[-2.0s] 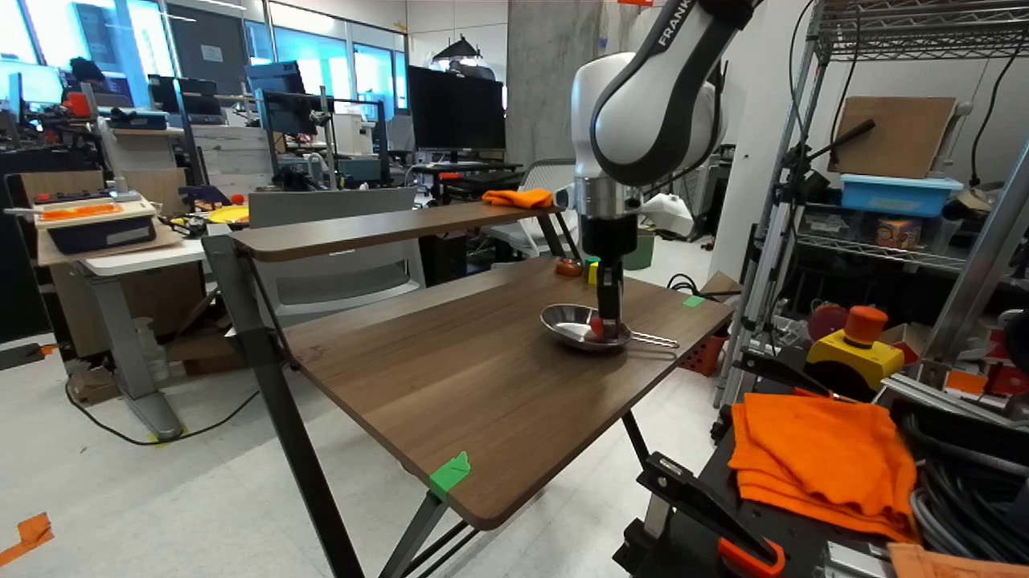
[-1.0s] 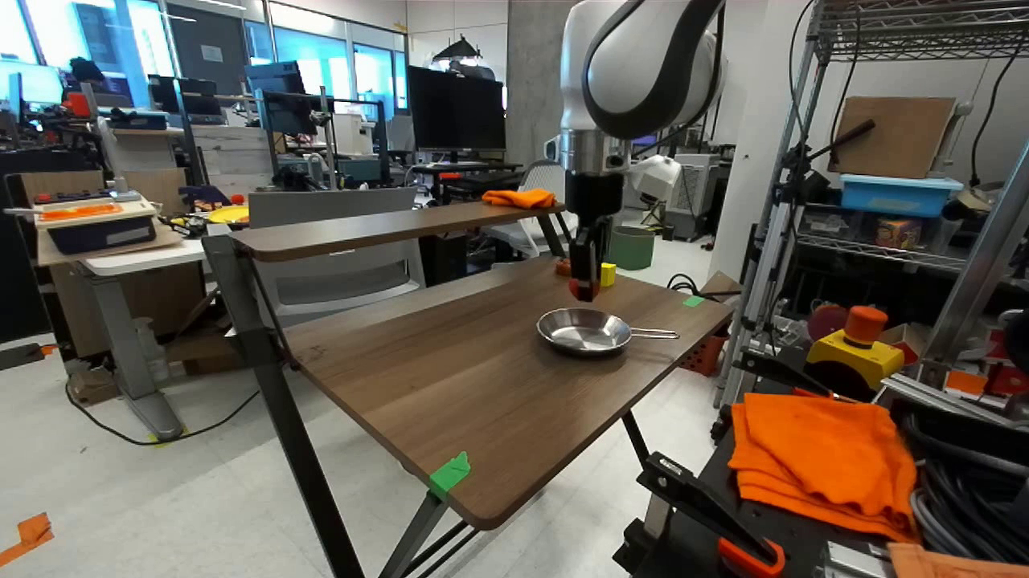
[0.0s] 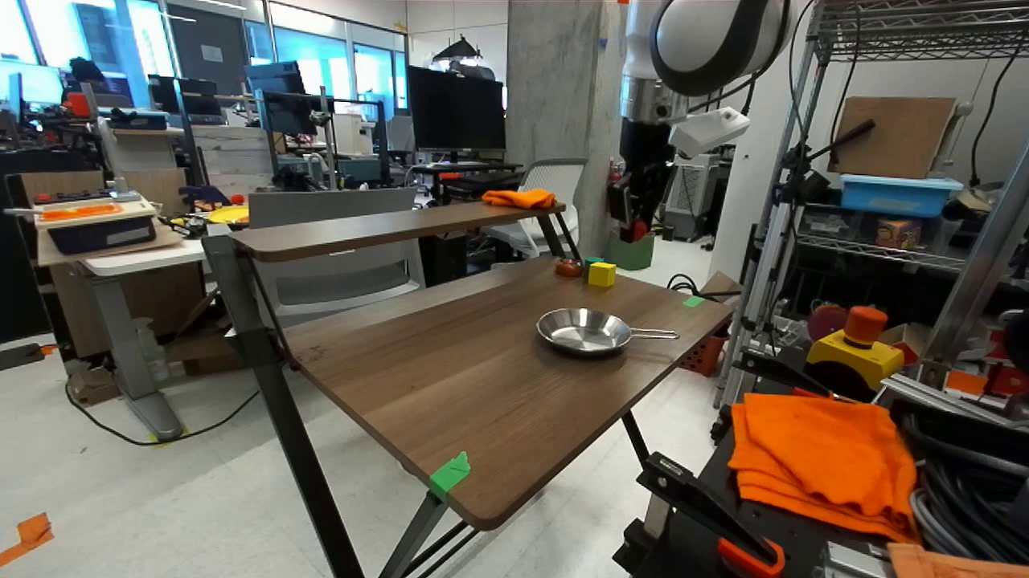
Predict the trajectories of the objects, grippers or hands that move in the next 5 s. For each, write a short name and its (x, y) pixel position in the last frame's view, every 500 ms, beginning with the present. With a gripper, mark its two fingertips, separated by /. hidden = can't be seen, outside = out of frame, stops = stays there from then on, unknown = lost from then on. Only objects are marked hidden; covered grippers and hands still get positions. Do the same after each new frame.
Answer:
small red ball: (635, 228) (634, 211) (643, 216) (654, 201) (652, 210) (651, 218) (651, 227) (655, 234) (659, 245) (653, 252) (638, 252)
gripper: (644, 230)/(628, 240) (643, 213)/(626, 220) (653, 220)/(635, 227) (666, 204)/(645, 208) (679, 206)/(658, 210) (680, 224)/(659, 228) (664, 232)/(643, 234) (672, 237)/(650, 240) (674, 250)/(655, 256) (673, 255)/(654, 261) (649, 255)/(630, 259)

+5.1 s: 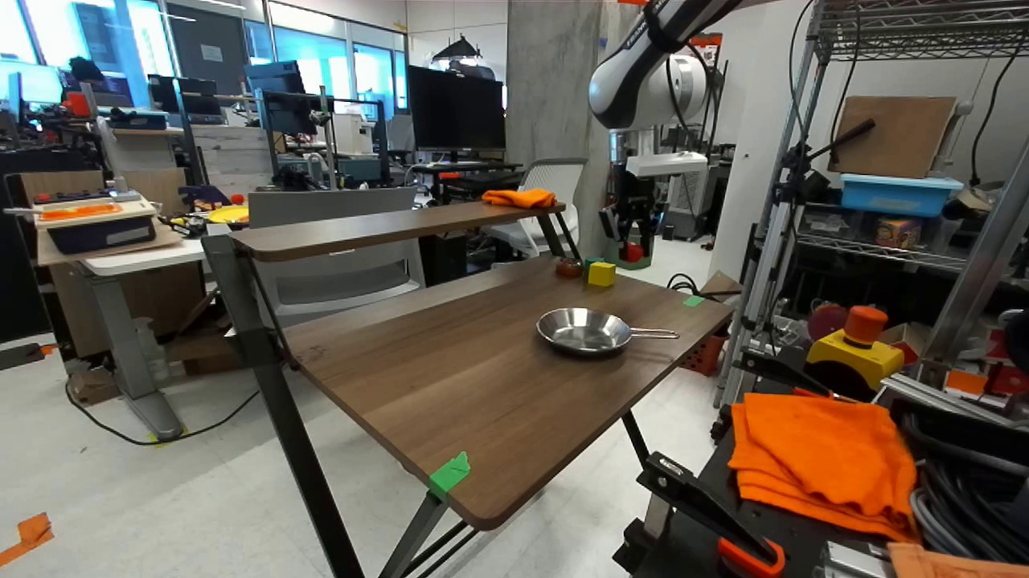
small red ball: (633, 252) (635, 256) (653, 260) (656, 271) (657, 274) (660, 275) (663, 276) (660, 280) stops
gripper: (646, 257)/(627, 261) (647, 259)/(628, 263) (667, 263)/(650, 269) (670, 273)/(654, 280) (671, 276)/(655, 284) (672, 276)/(657, 284) (675, 277)/(660, 285) (679, 271)/(655, 284) (680, 267)/(652, 282) (670, 255)/(641, 270) (665, 227)/(631, 241)

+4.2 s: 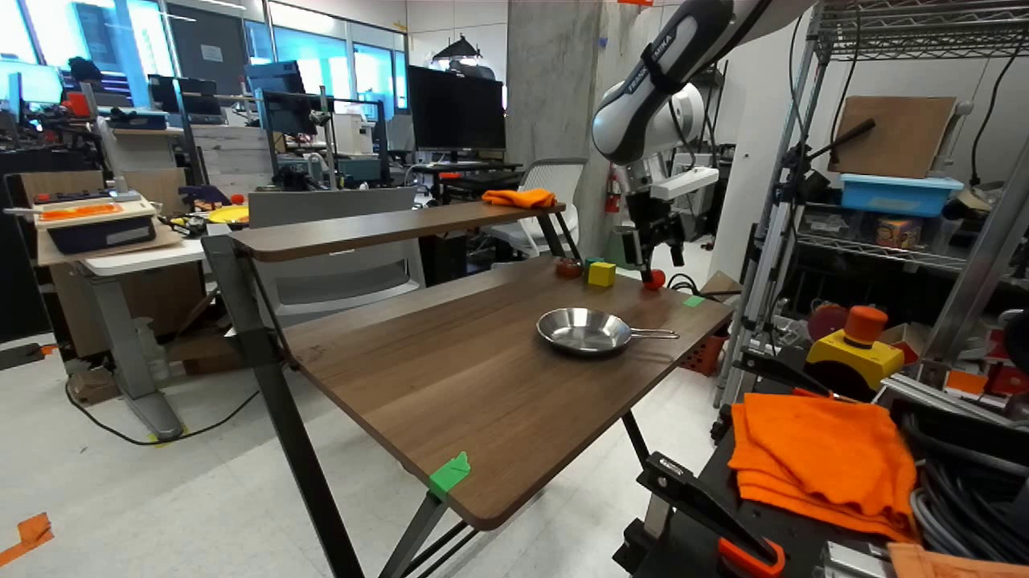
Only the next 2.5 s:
gripper: (680, 267)/(652, 282) (662, 241)/(632, 256) (665, 223)/(630, 237) (653, 221)/(619, 241) (646, 228)/(613, 252) (644, 197)/(608, 225)

